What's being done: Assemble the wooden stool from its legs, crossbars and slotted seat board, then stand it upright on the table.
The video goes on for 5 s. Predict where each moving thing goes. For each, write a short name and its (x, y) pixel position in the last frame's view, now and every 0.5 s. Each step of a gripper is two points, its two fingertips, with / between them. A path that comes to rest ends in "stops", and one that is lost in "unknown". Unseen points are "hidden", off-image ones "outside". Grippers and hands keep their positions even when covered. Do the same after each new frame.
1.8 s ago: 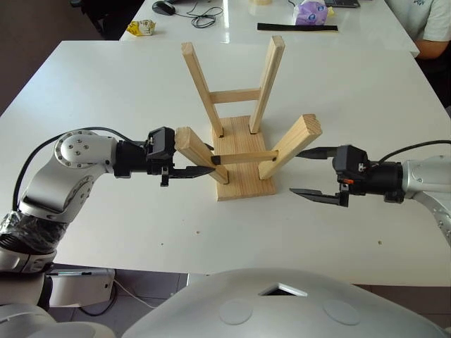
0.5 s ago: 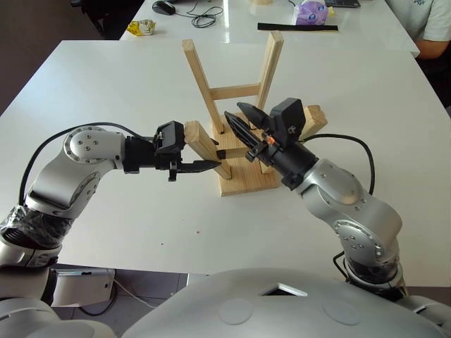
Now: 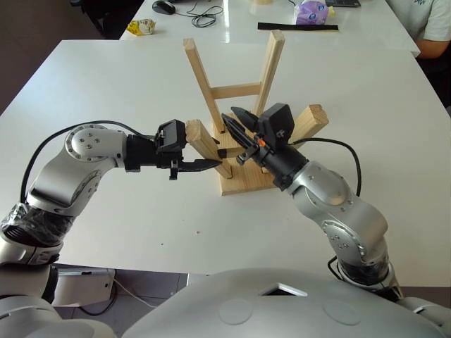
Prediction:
wooden stool: (247, 127) (249, 125) (249, 125) (249, 125) (249, 124) (246, 124) (238, 124) (233, 123) stops
left gripper: (220, 142)/(223, 163) (221, 139)/(224, 160) (222, 139)/(224, 160) (223, 139)/(225, 160) (224, 139)/(226, 158) (221, 140)/(223, 160) (212, 142)/(214, 162) (195, 143)/(198, 167) (170, 130)/(178, 158) (153, 48)/(167, 67) (163, 26)/(181, 43)
right gripper: (230, 107)/(221, 113) (240, 115)/(230, 120) (233, 116)/(224, 123) (236, 84)/(226, 90) (232, 111)/(222, 117) (232, 122)/(223, 129) outside (345, 72)/(336, 75) (331, 94)/(322, 98) (333, 87)/(324, 91) (322, 86)/(314, 90)

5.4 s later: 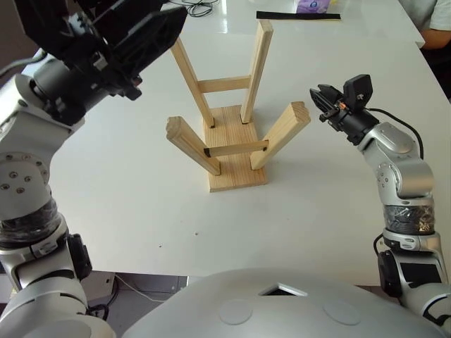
wooden stool: (233, 122) (233, 122) (239, 119) (245, 117) (236, 120) (231, 121) (233, 119) (238, 115) (244, 119) (237, 127) (234, 127)
left gripper: (168, 0)/(187, 9) (199, 25)/(211, 45) (179, 63)/(194, 79) (159, 101)/(177, 112) (169, 94)/(189, 105) (160, 96)/(180, 106) (131, 108)/(153, 117) (177, 108)/(197, 121) (216, 114)/(231, 131) (252, 110)/(269, 125) (213, 115)/(227, 130)
right gripper: (318, 84)/(310, 89) (319, 84)/(311, 89) (341, 92)/(333, 95) (364, 99)/(354, 102) (315, 115)/(305, 121) (307, 118)/(297, 125) (358, 103)/(347, 107) (292, 113)/(282, 119) (301, 114)/(292, 120) (315, 113)/(306, 119) (339, 133)/(332, 138)

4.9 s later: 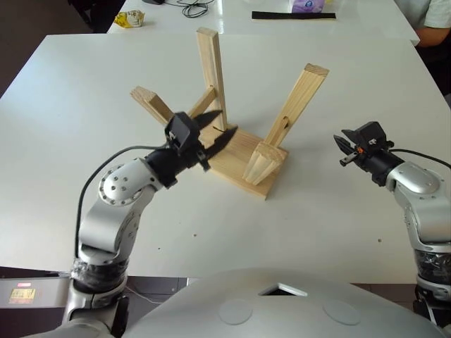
wooden stool: (234, 127) (233, 126) (233, 125) (233, 125) (247, 130) (266, 133) (271, 133) (265, 143) (257, 160) (254, 166) (254, 166)
left gripper: (222, 111)/(237, 127) (175, 131)/(183, 141) (152, 117)/(158, 124) (162, 119)/(168, 125) (185, 141)/(190, 148) (203, 156)/(207, 164) (207, 165)/(210, 173) (201, 173)/(204, 182) (196, 180)/(199, 190) (185, 193)/(188, 201) (188, 210)/(189, 215)
right gripper: (341, 130)/(333, 135) (329, 145)/(325, 149) (314, 167)/(311, 171) (298, 180)/(296, 184) (301, 177)/(299, 182) (312, 169)/(310, 174) (314, 162)/(312, 168) (313, 162)/(310, 170) (318, 168)/(313, 178) (324, 186)/(321, 194) (317, 200)/(315, 205)

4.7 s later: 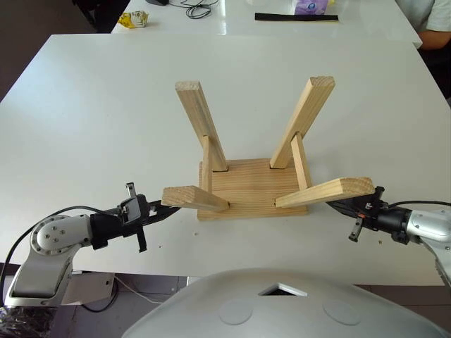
left gripper: (178, 200)/(182, 207) (194, 216)/(195, 220) (197, 219)/(197, 223) (197, 213)/(200, 219) (189, 212)/(192, 218) (193, 213)/(195, 218) (195, 215)/(196, 221) (192, 207)/(193, 213) (185, 192)/(186, 197) (183, 199)/(187, 204) (178, 209)/(180, 220)
right gripper: (327, 197)/(325, 202) (311, 201)/(309, 206) (308, 205)/(308, 209) (313, 199)/(311, 204) (313, 202)/(311, 205) (311, 202)/(305, 207) (311, 200)/(307, 206) (317, 191)/(316, 198) (328, 177)/(327, 186) (328, 180)/(328, 192) (321, 198)/(315, 215)

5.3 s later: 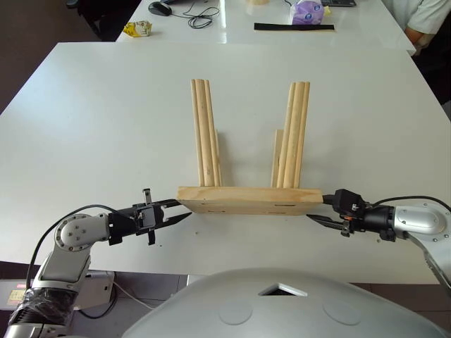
wooden stool: (250, 163) (256, 159) (259, 156) (256, 156) (252, 156) (254, 158) (255, 155) (254, 147) (253, 140) (256, 130) (260, 118)
left gripper: (186, 201)/(192, 212) (195, 194)/(202, 213) (191, 182)/(201, 206) (197, 180)/(207, 204) (201, 192)/(207, 205) (200, 199)/(204, 210) (196, 198)/(201, 209) (192, 193)/(197, 202) (188, 188)/(193, 195) (192, 186)/(197, 195) (201, 186)/(206, 200)
right gripper: (312, 199)/(306, 215) (305, 198)/(297, 215) (307, 196)/(300, 213) (304, 194)/(297, 211) (301, 197)/(295, 209) (307, 203)/(302, 216) (319, 199)/(314, 212) (333, 188)/(327, 199) (347, 176)/(340, 186) (346, 170)/(341, 178) (334, 167)/(333, 173)

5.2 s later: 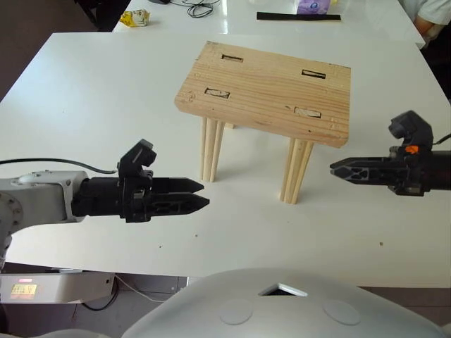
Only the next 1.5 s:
left gripper: (204, 187)/(210, 201) (194, 161)/(205, 171) (183, 135)/(199, 140) (176, 120)/(196, 122)
right gripper: (330, 166)/(330, 172) (330, 150)/(323, 154) (330, 133)/(316, 137) (330, 123)/(312, 126)

